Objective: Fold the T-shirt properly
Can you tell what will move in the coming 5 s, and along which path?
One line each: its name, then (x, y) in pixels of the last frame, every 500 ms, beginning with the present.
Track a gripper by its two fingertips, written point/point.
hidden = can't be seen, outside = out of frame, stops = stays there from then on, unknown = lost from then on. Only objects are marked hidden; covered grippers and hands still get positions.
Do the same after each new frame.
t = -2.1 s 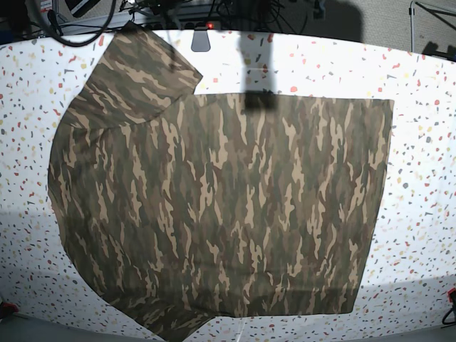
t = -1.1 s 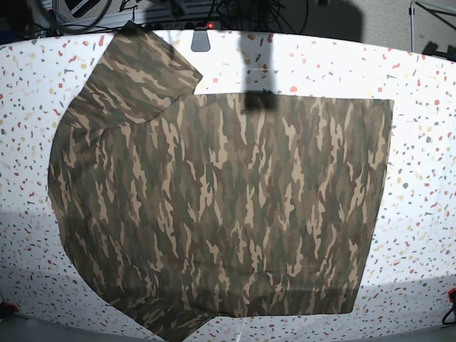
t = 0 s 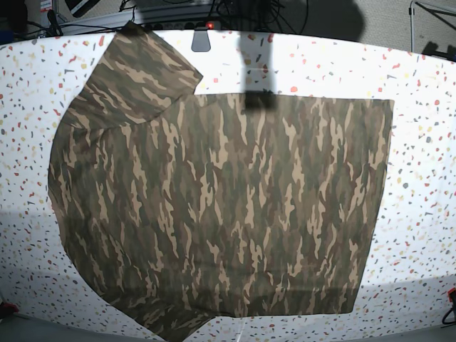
robot's left gripper: outside (361, 43)/(348, 36) (382, 95)/(372, 83) (397, 99)/(389, 84) (383, 106)/(377, 91) (386, 114)/(379, 99) (386, 110)/(385, 108) (373, 110)/(372, 108) (373, 110)/(372, 108) (373, 110)/(372, 108) (375, 113)/(374, 112)
robot's right gripper: outside (115, 32)/(113, 34) (82, 36)/(80, 39) (80, 37)/(77, 39) (74, 32)/(71, 34) (71, 38)/(68, 40) (69, 39)/(67, 41) (92, 46)/(73, 66) (80, 56)/(68, 79) (103, 54)/(95, 75) (105, 61)/(98, 82)

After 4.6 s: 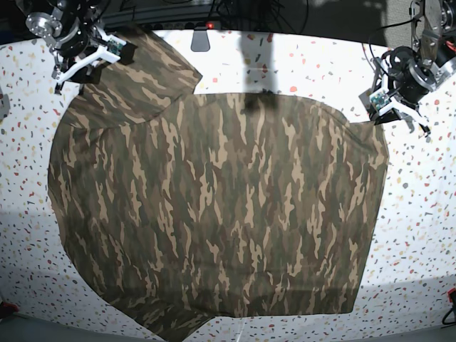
camouflage T-shirt: (212, 192) (212, 192) (212, 192) (212, 192) (212, 192) (212, 189) (212, 172) (216, 156) (219, 158) (219, 172) (219, 181)
robot's left gripper: (373, 110)/(372, 108) (374, 114)/(374, 112) (374, 114)/(373, 112) (374, 114)/(374, 112) (374, 113)/(374, 112) (372, 102)/(371, 100) (396, 92)/(394, 91) (413, 73)/(412, 71) (423, 86)/(421, 85) (422, 107)/(421, 106) (423, 115)/(421, 114)
robot's right gripper: (104, 54)/(97, 76) (106, 62)/(99, 83) (113, 66)/(105, 86) (115, 77)/(107, 97) (112, 75)/(112, 76) (116, 71)/(115, 72) (104, 35)/(103, 36) (97, 27)/(96, 28) (97, 55)/(97, 55) (110, 111)/(109, 111) (102, 141)/(102, 142)

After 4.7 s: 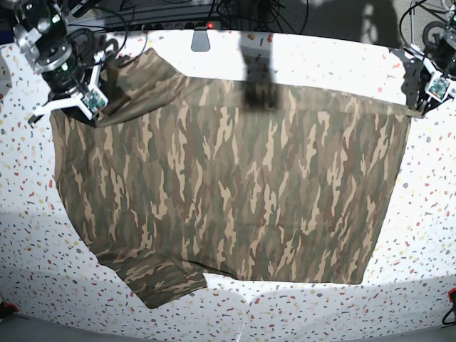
camouflage T-shirt: (219, 178) (219, 182) (219, 186) (219, 189) (219, 189) (219, 189) (219, 189) (219, 189) (219, 189) (222, 189) (224, 190)
robot's left gripper: (423, 111)/(421, 110) (421, 119)/(419, 118) (413, 131)/(411, 130) (411, 142)/(409, 141) (412, 150)/(410, 149) (420, 155)/(408, 149) (428, 143)/(416, 135) (408, 125)/(400, 113) (407, 130)/(400, 119) (405, 123)/(404, 122) (411, 120)/(411, 119)
robot's right gripper: (105, 123)/(104, 124) (104, 148)/(103, 149) (96, 155)/(95, 155) (96, 156)/(96, 157) (108, 157)/(107, 157) (113, 151)/(99, 164) (113, 160)/(98, 174) (111, 158)/(97, 172) (119, 156)/(104, 170) (118, 154)/(103, 168) (126, 114)/(113, 131)

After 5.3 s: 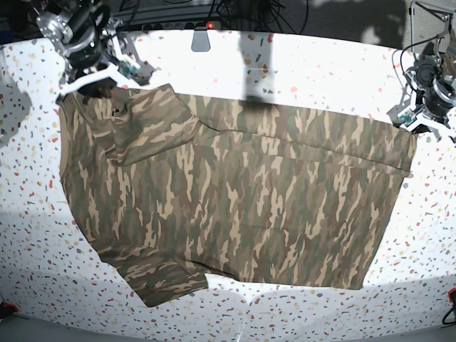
camouflage T-shirt: (224, 190) (224, 190) (224, 190) (223, 180) (222, 168) (221, 155) (220, 149) (220, 145) stops
robot's left gripper: (411, 120)/(411, 119) (411, 120)/(411, 119) (410, 120)/(410, 119) (410, 120)/(410, 119) (419, 123)/(418, 122) (413, 84)/(412, 83) (407, 60)/(406, 59) (410, 62)/(407, 55) (417, 87)/(407, 70) (443, 157)/(427, 144) (455, 195)/(442, 192)
robot's right gripper: (117, 79)/(107, 97) (107, 63)/(99, 80) (103, 83)/(94, 99) (90, 87)/(90, 88) (90, 68)/(89, 69) (77, 51)/(77, 52) (76, 50)/(75, 51) (76, 50)/(75, 51) (77, 41)/(71, 50) (71, 92)/(61, 99) (92, 112)/(82, 118)

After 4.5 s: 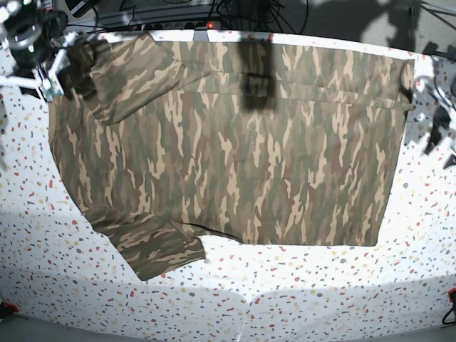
robot's left gripper: (445, 161)/(429, 149) (450, 195)/(437, 191) (420, 217)/(407, 217) (397, 226)/(384, 225) (393, 228)/(379, 229) (388, 222)/(375, 223) (367, 218)/(357, 218) (360, 222)/(359, 222) (355, 220)/(354, 220) (358, 214)/(357, 214) (358, 217)/(357, 217)
robot's right gripper: (74, 94)/(64, 101) (94, 113)/(83, 118) (86, 165)/(76, 168) (108, 239)/(98, 241) (121, 242)/(112, 244) (121, 238)/(112, 239) (125, 250)/(117, 251) (123, 253)/(114, 254) (120, 256)/(104, 259) (115, 243)/(99, 246) (107, 232)/(92, 236)

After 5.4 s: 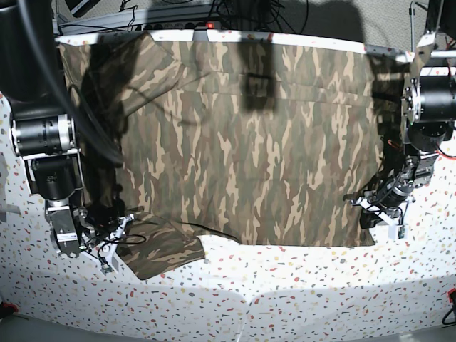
robot's left gripper: (358, 217)/(357, 217) (358, 217)/(357, 217) (359, 224)/(358, 224) (355, 225)/(354, 225) stops
robot's right gripper: (125, 228)/(112, 232) (102, 238)/(101, 238) (102, 246)/(101, 247) (103, 246)/(88, 250) (110, 230)/(96, 234) (117, 220)/(109, 222) (116, 229)/(110, 230) (111, 236)/(97, 238) (116, 222)/(103, 224) (120, 220)/(117, 221) (113, 236)/(112, 236)

